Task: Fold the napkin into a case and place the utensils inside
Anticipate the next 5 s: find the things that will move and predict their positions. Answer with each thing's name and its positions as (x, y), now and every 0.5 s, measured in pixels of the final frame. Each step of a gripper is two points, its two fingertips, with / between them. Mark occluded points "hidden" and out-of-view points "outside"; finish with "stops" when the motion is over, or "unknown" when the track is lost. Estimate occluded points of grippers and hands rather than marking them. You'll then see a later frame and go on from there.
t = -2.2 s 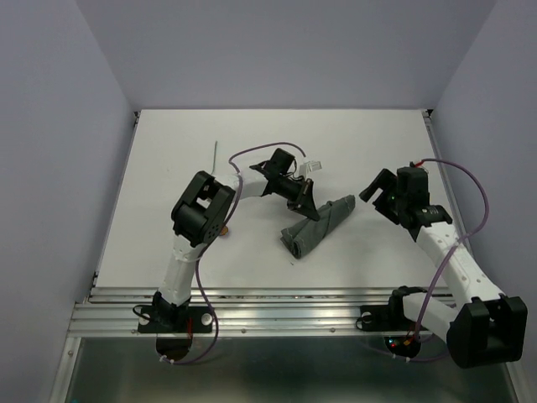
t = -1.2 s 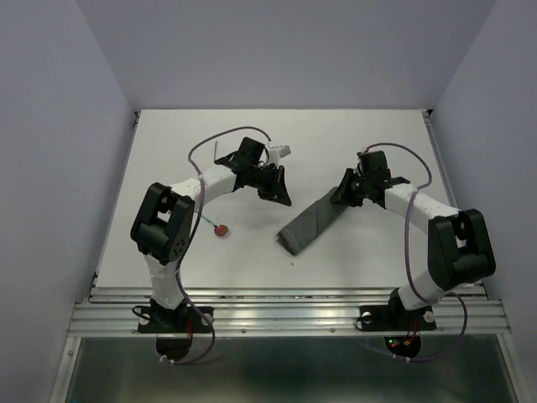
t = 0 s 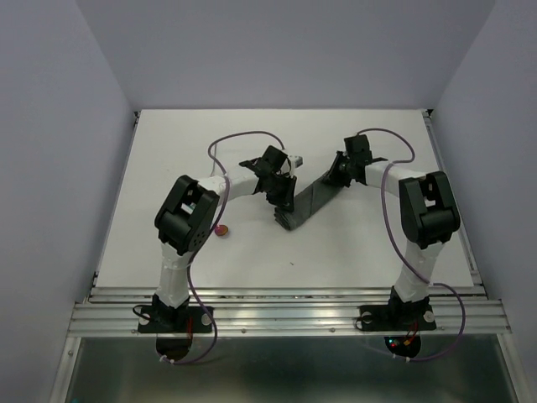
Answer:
iridescent spoon: (206, 218) (206, 218) (206, 218) (206, 218) (206, 218) (211, 213) (216, 209) (216, 208) (216, 207) (204, 207) (222, 185)
robot's left gripper: (290, 208)/(293, 209) (268, 177)/(273, 178) (224, 179)/(233, 178) (199, 206)/(211, 199) (197, 227)/(206, 217) (199, 229)/(207, 220) (200, 212)/(211, 198) (215, 215)/(226, 203) (221, 211)/(221, 211) (204, 210)/(204, 210) (222, 185)/(222, 185)
robot's right gripper: (325, 180)/(327, 181) (320, 161)/(340, 170) (322, 163)/(343, 173) (320, 168)/(341, 178) (318, 170)/(338, 180) (317, 171)/(337, 181) (316, 172)/(336, 181) (316, 172)/(335, 181) (316, 172)/(335, 181) (316, 174)/(336, 183) (327, 175)/(347, 186)

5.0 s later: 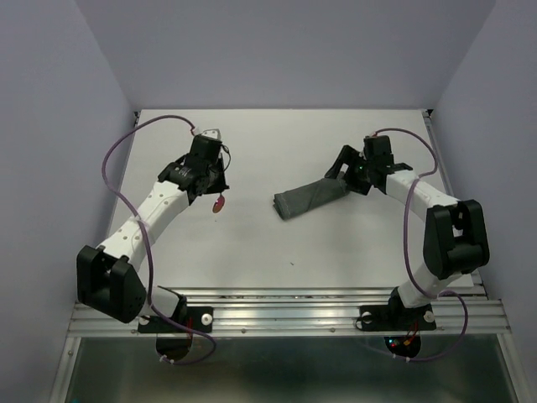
dark gray folded napkin: (312, 196) (312, 196) (309, 190) (308, 188) (308, 188) (302, 194) (299, 199) stops
iridescent spoon: (222, 185) (268, 186) (275, 189) (280, 186) (284, 186) (287, 193) (284, 202) (281, 207) (283, 209) (285, 213) (284, 217)
robot's left gripper: (222, 185)/(222, 185) (265, 191)/(265, 191) (273, 199)/(273, 199) (275, 188)/(275, 188) (281, 186)/(281, 186) (282, 194)/(282, 194) (280, 199)/(280, 199) (277, 209)/(277, 209) (278, 207)/(278, 207) (281, 216)/(281, 216) (281, 219)/(281, 219)
robot's right gripper: (328, 175)/(347, 186) (346, 185)/(358, 197) (337, 169)/(347, 179) (333, 167)/(343, 176) (337, 156)/(344, 162) (317, 158)/(322, 161) (312, 164)/(316, 167) stops

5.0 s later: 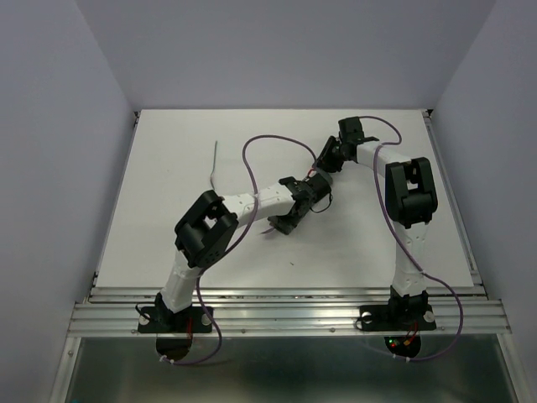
iridescent spoon: (284, 217) (284, 219) (285, 219) (285, 219) (286, 220) (282, 216) (274, 208) (260, 214) (254, 217) (254, 217) (255, 205)
robot's left gripper: (281, 219)/(281, 219) (278, 216)/(286, 222) (287, 215)/(291, 218) (284, 218)/(288, 221) (285, 219)/(286, 220) (283, 215)/(283, 215) (268, 205)/(268, 205) (237, 203)/(261, 212) (239, 214)/(259, 220) (248, 221)/(256, 223) (251, 218)/(251, 218)

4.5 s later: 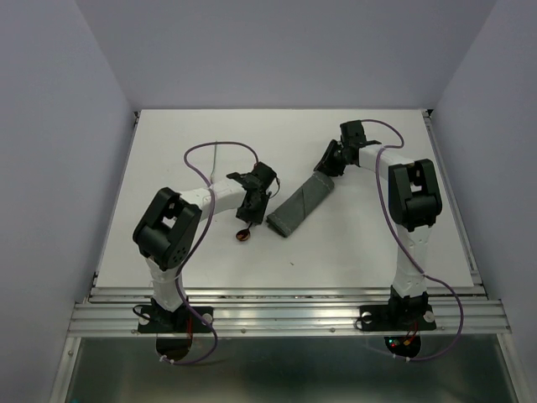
iridescent spoon: (254, 217) (255, 205) (260, 204) (267, 210) (275, 217) stops
robot's left gripper: (248, 221)/(256, 223) (251, 218)/(251, 218) (273, 205)/(273, 205) (275, 217)/(275, 217) (275, 225)/(275, 225) (272, 224)/(272, 224) (273, 222)/(273, 222) (274, 222)/(274, 222) (276, 217)/(286, 225) (278, 221)/(279, 222) (278, 214)/(278, 214)
robot's right gripper: (314, 170)/(318, 173) (314, 170)/(318, 173) (313, 171)/(317, 174) (312, 172)/(317, 174) (311, 173)/(315, 175) (310, 173)/(314, 176) (306, 175)/(310, 177) stops

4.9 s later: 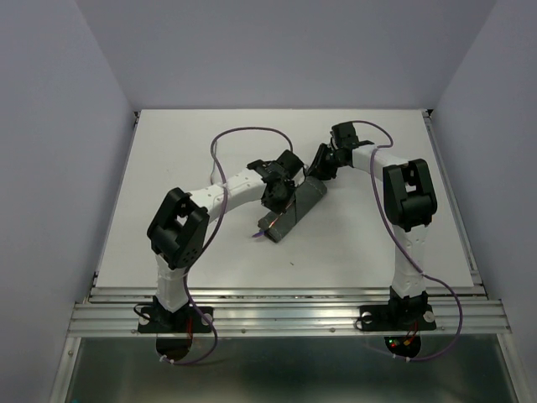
robot's left gripper: (279, 213)/(279, 213) (278, 220)/(278, 220) (279, 221)/(279, 221) (282, 220)/(282, 220) (240, 225)/(259, 219) (248, 239)/(259, 226) (253, 240)/(261, 230) (254, 247)/(262, 238) (252, 234)/(270, 231) (257, 239)/(271, 241) (254, 241)/(271, 244)

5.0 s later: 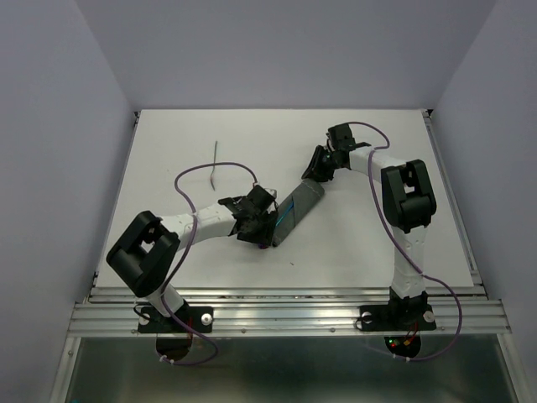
dark gray folded napkin: (291, 211) (291, 211) (291, 211) (286, 204) (275, 179) (270, 168) stops
iridescent spoon: (275, 224) (274, 221) (274, 219) (271, 214) (266, 194) (264, 185) (265, 184) (266, 183) (273, 177) (310, 179) (341, 197)
robot's left gripper: (254, 240)/(271, 244) (261, 242)/(266, 243) (261, 229)/(270, 231) (239, 193)/(239, 193) (228, 191)/(228, 191) (220, 189)/(220, 189) (220, 195)/(220, 195) (220, 199)/(220, 199) (221, 201)/(221, 201) stops
robot's right gripper: (301, 178)/(306, 181) (302, 178)/(306, 181) (307, 172)/(326, 179) (305, 218)/(311, 219) (287, 175)/(294, 175) (263, 163)/(272, 162) (265, 179)/(268, 178) (265, 181)/(266, 181) (267, 170)/(267, 170) (308, 178)/(308, 178) (329, 191)/(347, 187)

